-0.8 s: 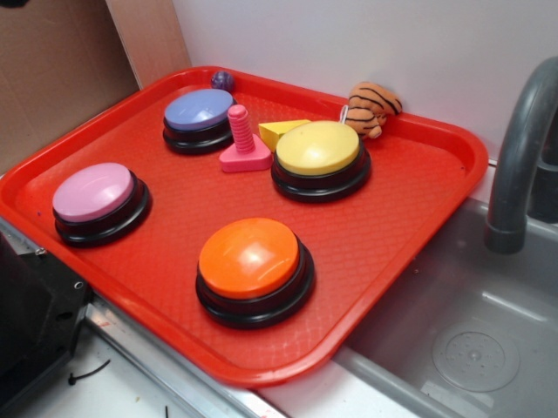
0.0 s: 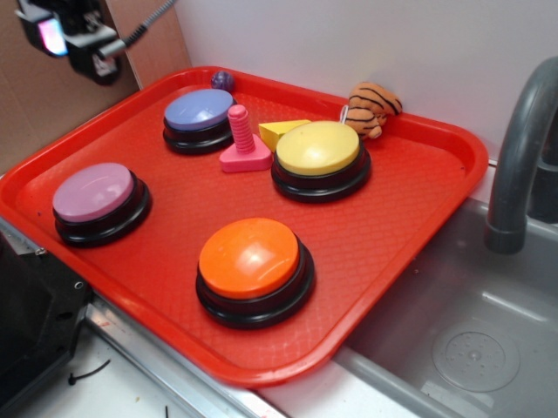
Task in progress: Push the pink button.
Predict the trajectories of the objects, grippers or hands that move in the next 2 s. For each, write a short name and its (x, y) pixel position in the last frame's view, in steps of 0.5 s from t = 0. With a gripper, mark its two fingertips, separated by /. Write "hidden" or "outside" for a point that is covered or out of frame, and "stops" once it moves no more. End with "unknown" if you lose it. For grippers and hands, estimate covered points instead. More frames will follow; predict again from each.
robot's right gripper: (64, 50)/(105, 70) (76, 131)/(100, 159) (86, 167)/(107, 198) (92, 161)/(113, 193) (87, 125)/(110, 153)

